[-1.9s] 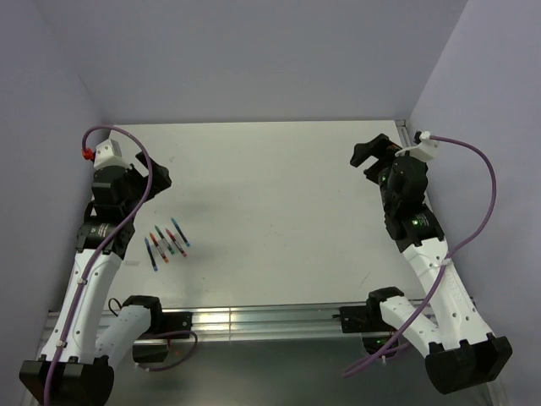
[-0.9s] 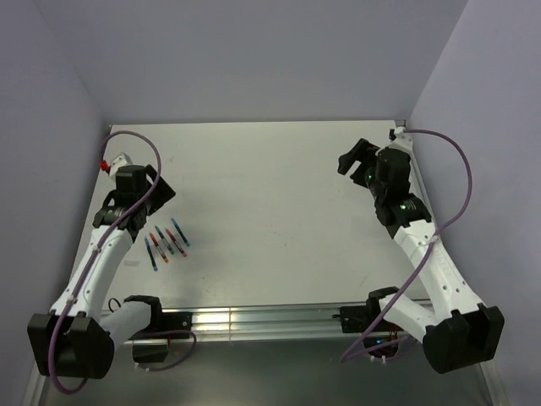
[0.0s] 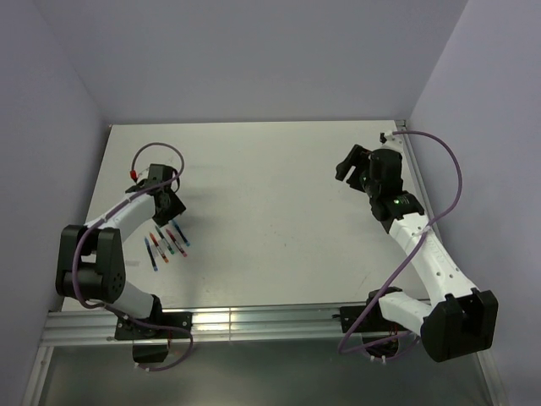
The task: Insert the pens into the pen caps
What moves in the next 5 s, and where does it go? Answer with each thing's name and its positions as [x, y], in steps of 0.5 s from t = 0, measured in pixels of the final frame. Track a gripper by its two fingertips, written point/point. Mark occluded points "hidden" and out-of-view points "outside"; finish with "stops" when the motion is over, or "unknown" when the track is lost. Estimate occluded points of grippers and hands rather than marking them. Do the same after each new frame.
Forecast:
light blue pen: [180, 232] [180, 232] [183, 230] [190, 219] [217, 209] [232, 207] [237, 206] [239, 208] [247, 206] [257, 203] [266, 200]
robot's left gripper: [167, 221]/[178, 213] [171, 223]/[179, 218] [174, 219]/[174, 219] [181, 205]/[182, 205] [213, 189]/[213, 189] [226, 187]/[226, 187] [228, 186]/[228, 186] [231, 189]/[231, 188] [211, 196]/[228, 185] [180, 227]/[192, 216] [174, 235]/[184, 225]
robot's right gripper: [338, 167]/[358, 174] [340, 167]/[358, 175] [341, 168]/[358, 175] [317, 172]/[330, 175] [261, 195]/[271, 194] [230, 208]/[241, 205] [227, 210]/[234, 209] [231, 209]/[231, 209] [240, 210]/[241, 210] [260, 198]/[261, 198] [262, 202]/[263, 202]

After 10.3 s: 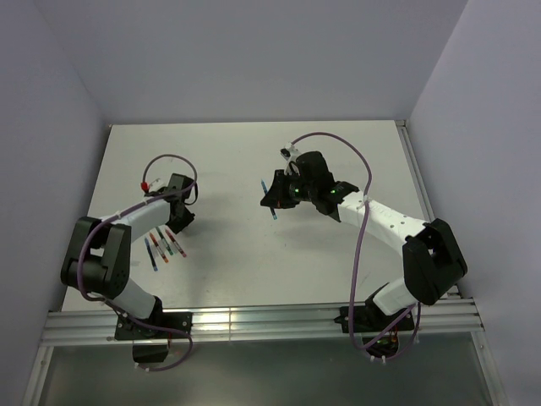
light blue pen: [269, 199] [269, 199] [269, 199] [269, 199] [269, 199] [269, 199] [269, 199] [269, 199] [267, 200] [257, 194] [248, 182]
clear pen cap: hidden hidden hidden hidden hidden hidden hidden hidden hidden [208, 168] [226, 139]
robot's left gripper: [179, 229]/[185, 224] [178, 231]/[186, 224] [178, 233]/[184, 228] [176, 234]/[183, 229] [175, 234]/[181, 229] [174, 234]/[179, 229] [175, 235]/[179, 230] [176, 233]/[179, 230] [183, 227]/[185, 225] [207, 150]/[209, 149] [224, 134]/[225, 134]
robot's right gripper: [262, 203]/[263, 203] [262, 203]/[263, 203] [262, 203]/[263, 203] [262, 203]/[263, 203] [262, 203]/[263, 203] [262, 203]/[263, 203] [262, 203]/[263, 203] [262, 203]/[263, 203] [261, 203]/[262, 203] [247, 203]/[248, 203] [238, 187]/[239, 187]

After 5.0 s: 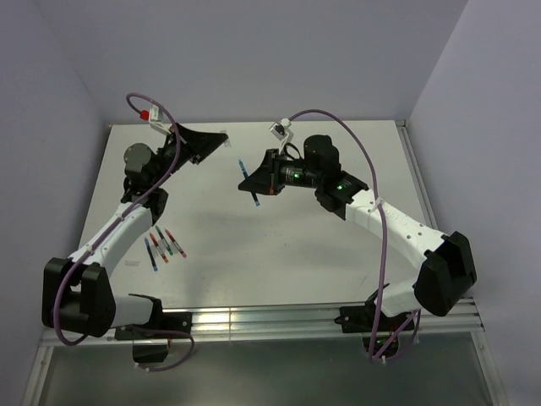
clear pen cap: [226, 139] [227, 144] [231, 146] [234, 149] [236, 150] [237, 151] [236, 150] [236, 150] [236, 151] [238, 152] [241, 154]
robot's left gripper: [224, 134]/[225, 134] [226, 140]/[226, 140] [232, 143]/[232, 142] [234, 145]/[234, 144] [236, 146]/[236, 145] [236, 147]/[236, 146] [235, 146]/[236, 146] [235, 146]/[235, 146] [235, 147]/[235, 146] [236, 148]/[236, 147] [241, 151]/[242, 150]

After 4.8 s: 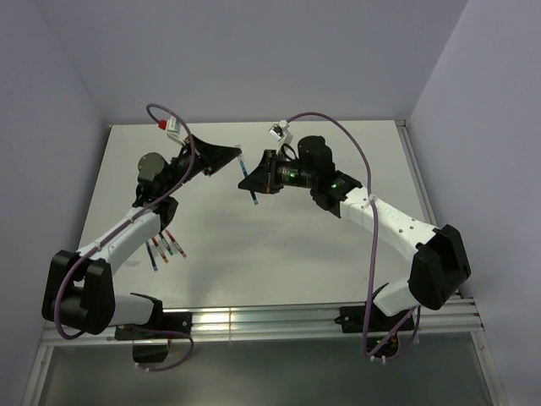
light blue pen: [248, 181] [252, 182] [256, 184] [260, 185] [263, 186] [266, 189] [269, 193] [272, 197] [274, 201] [273, 202] [270, 198]
clear pen cap: [240, 153] [243, 155] [247, 158] [251, 159] [254, 160] [257, 163] [259, 167] [262, 171] [265, 176] [265, 176] [263, 172]
robot's left gripper: [238, 149]/[239, 149] [244, 152]/[245, 151] [245, 154]/[246, 154] [252, 155]/[253, 154] [254, 158]/[255, 158] [257, 162]/[258, 162] [260, 166]/[261, 166] [263, 171]/[264, 170] [266, 175]/[267, 174] [265, 176]/[267, 176] [263, 179]/[268, 179]
robot's right gripper: [239, 185]/[240, 185] [244, 184]/[245, 184] [247, 185]/[248, 185] [253, 185]/[253, 185] [255, 187]/[256, 187] [258, 190]/[259, 190] [262, 194]/[263, 194] [265, 197]/[266, 197] [267, 201]/[268, 201] [265, 203]/[266, 202] [263, 191]/[264, 190]

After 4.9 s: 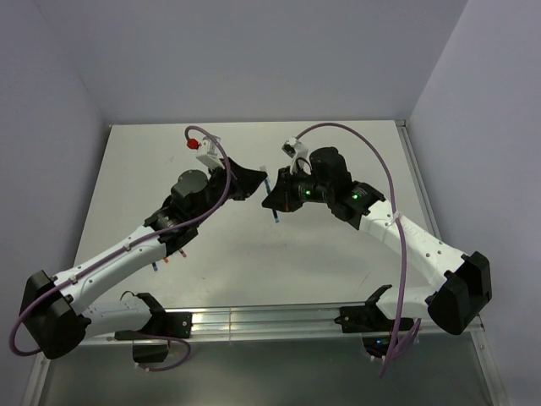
light blue pen: [271, 200] [265, 190] [259, 185] [255, 186] [255, 185] [255, 185] [242, 222] [230, 248] stops
clear pen cap: [265, 174] [259, 164] [255, 156] [249, 159] [249, 159] [249, 159] [245, 159] [238, 161] hidden hidden hidden
robot's left gripper: [264, 174]/[266, 174] [244, 166]/[256, 165] [244, 154]/[258, 156] [252, 158]/[258, 159] [254, 159]/[256, 159] [253, 158]/[255, 158] [246, 156]/[248, 156] [238, 162]/[240, 161] [209, 207]/[212, 206] [206, 226]/[208, 224] [206, 228]/[211, 225]
robot's right gripper: [264, 202]/[265, 201] [262, 177]/[263, 176] [247, 189]/[248, 189] [246, 190]/[246, 189] [247, 189]/[248, 188] [247, 189]/[248, 188] [247, 191]/[249, 190] [248, 188]/[249, 187] [244, 213]/[247, 211] [237, 241]/[242, 237] [240, 256]/[247, 250]

